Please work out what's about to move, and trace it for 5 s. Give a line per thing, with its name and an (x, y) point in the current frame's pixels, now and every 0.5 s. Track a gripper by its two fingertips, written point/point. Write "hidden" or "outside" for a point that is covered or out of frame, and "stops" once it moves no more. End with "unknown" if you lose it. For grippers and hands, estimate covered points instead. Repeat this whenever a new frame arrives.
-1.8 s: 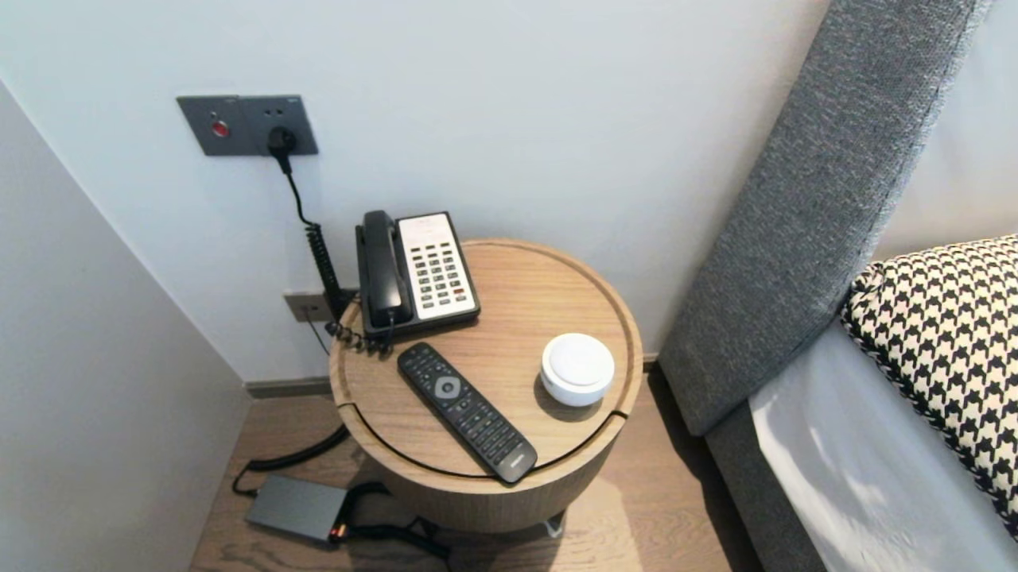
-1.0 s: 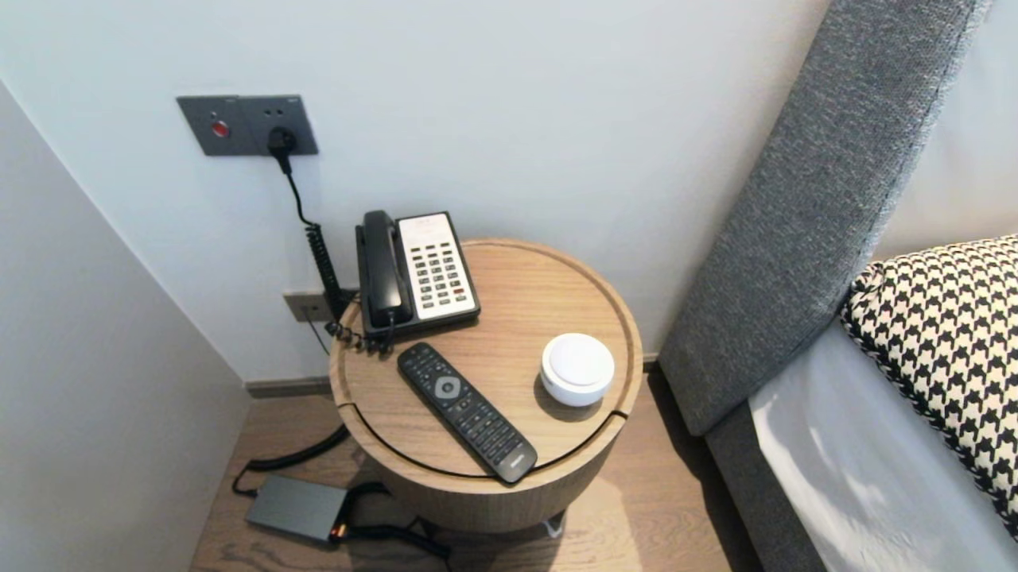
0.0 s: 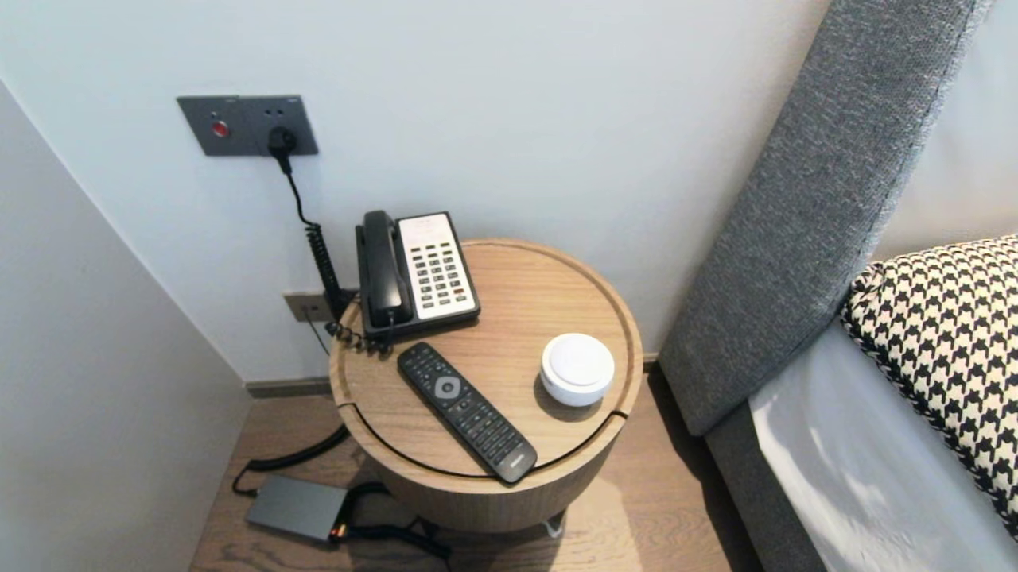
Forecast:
wooden drawer with curved front: (484, 451) (484, 451) (484, 451) (484, 451) (484, 451) (484, 451) (484, 451) (483, 463) (482, 484) (480, 504) (479, 520)
robot's left gripper: outside outside (45, 511)/(47, 511) (168, 501)/(171, 501) (283, 450)/(285, 449) (351, 438)/(353, 438) (387, 437)/(389, 436) (399, 454)/(400, 454) (399, 473)/(401, 473) (397, 518)/(399, 517) (394, 566)/(395, 565)

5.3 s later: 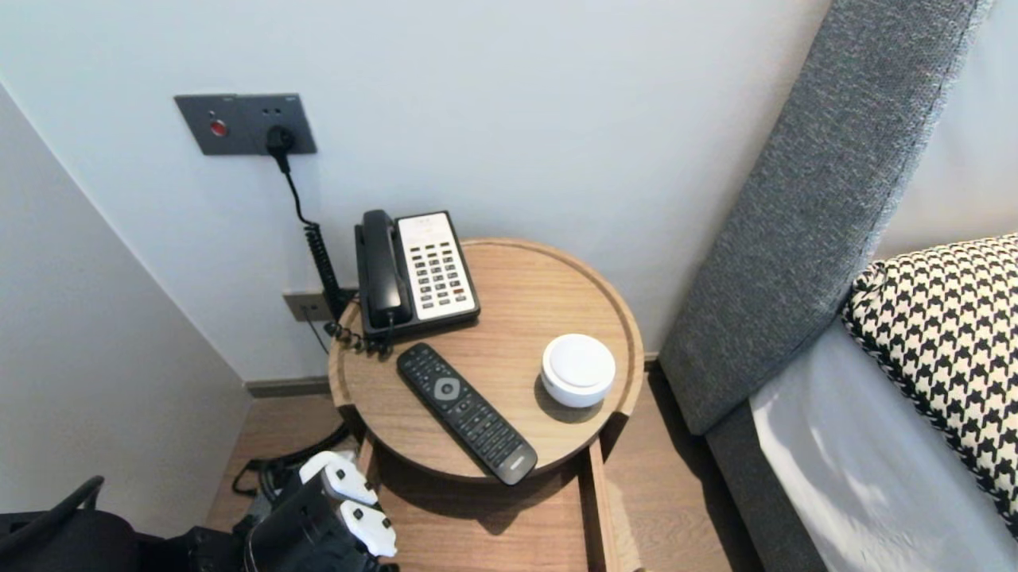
robot's left gripper: outside outside outside (413, 473)/(415, 473) (374, 342)/(375, 341) (396, 352)/(398, 351) (436, 387)/(447, 383) (428, 400)/(488, 375) (421, 409)/(496, 377) (421, 416)/(502, 382) (424, 419)/(506, 386)

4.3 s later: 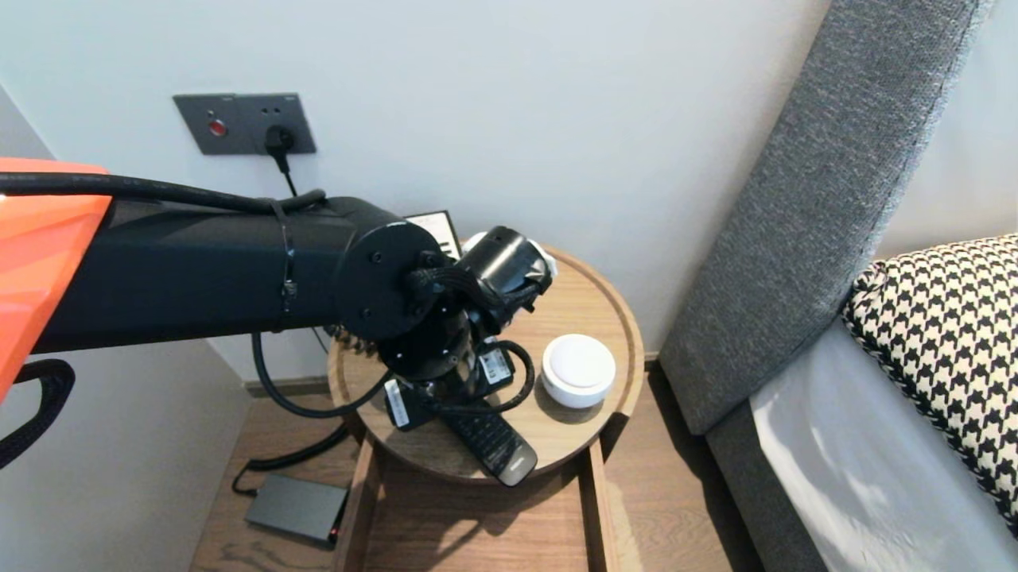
black remote control: (466, 413) (467, 414) (467, 414) (466, 416) (464, 418) (440, 466) (415, 513) hidden hidden hidden hidden
robot's left gripper: (421, 414)/(500, 380) (423, 417)/(505, 384) (431, 419)/(499, 392) (446, 412)/(486, 396) (439, 401)/(481, 385) (417, 412)/(467, 395) (388, 498)/(447, 481) outside outside outside outside

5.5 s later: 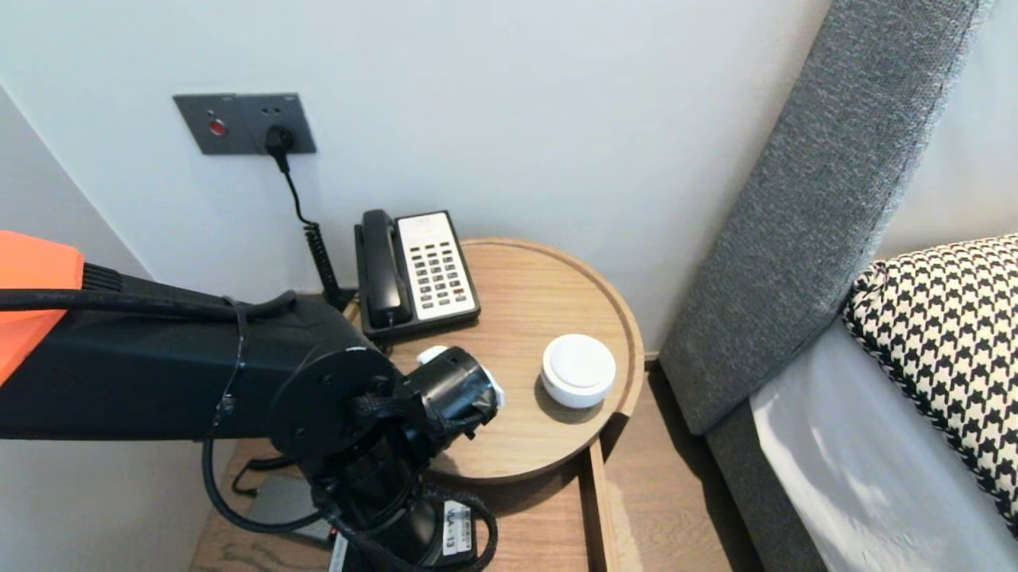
robot's left gripper: outside (406, 564)/(453, 553) (418, 527)/(461, 519) (416, 518)/(456, 512) (416, 524)/(456, 518) (415, 530)/(454, 524) (403, 530)/(465, 521) (389, 520)/(468, 508) (369, 533)/(427, 530) (378, 453)/(380, 453) (462, 341)/(464, 341)

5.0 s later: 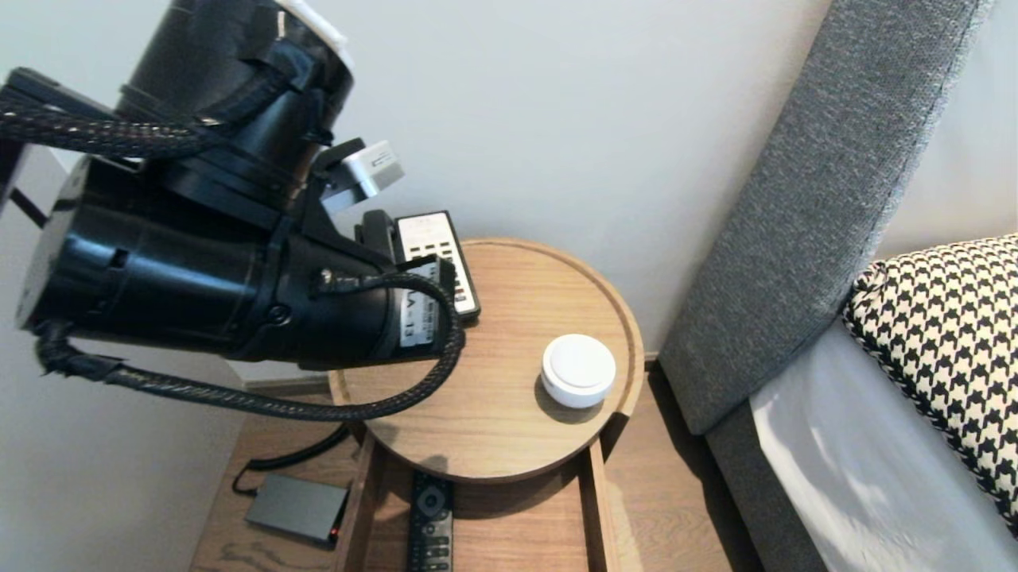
robot's left gripper: (462, 341)/(464, 341) (526, 342)/(567, 341) (543, 347)/(625, 353) (541, 342)/(631, 357) (540, 340)/(633, 357) (543, 351)/(635, 369) (541, 359)/(632, 380) (553, 367)/(621, 383) (549, 355)/(618, 370) (504, 355)/(582, 368) (441, 467)/(522, 478)

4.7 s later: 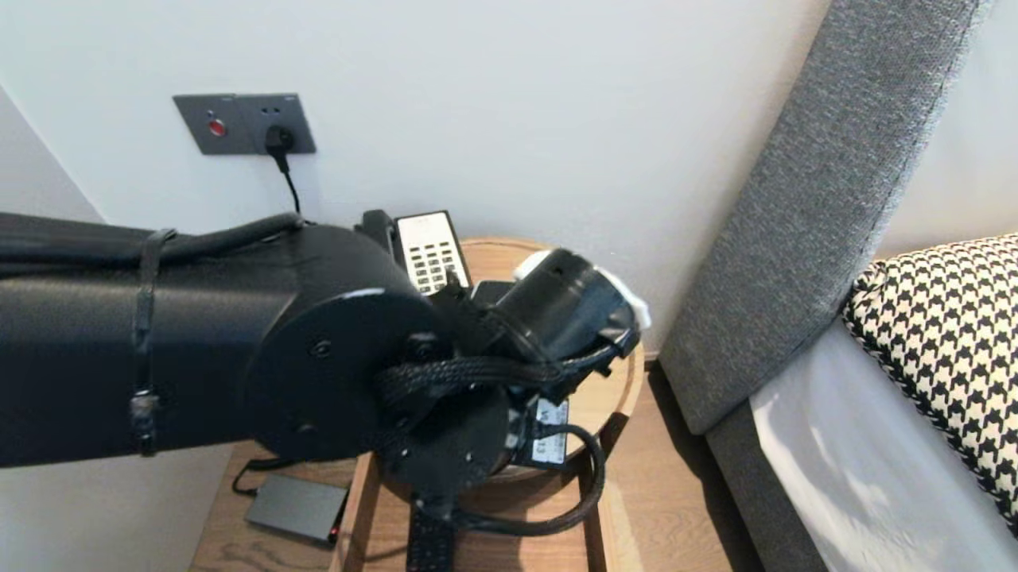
robot's left gripper: (470, 417)/(550, 428) (429, 499)/(512, 515) (433, 541)/(518, 569) (457, 562)/outside (473, 564)/outside (490, 555)/outside (490, 552)/outside (493, 539)/(560, 565) (493, 536)/(559, 562) (487, 543)/(553, 570) (486, 543)/(552, 570)

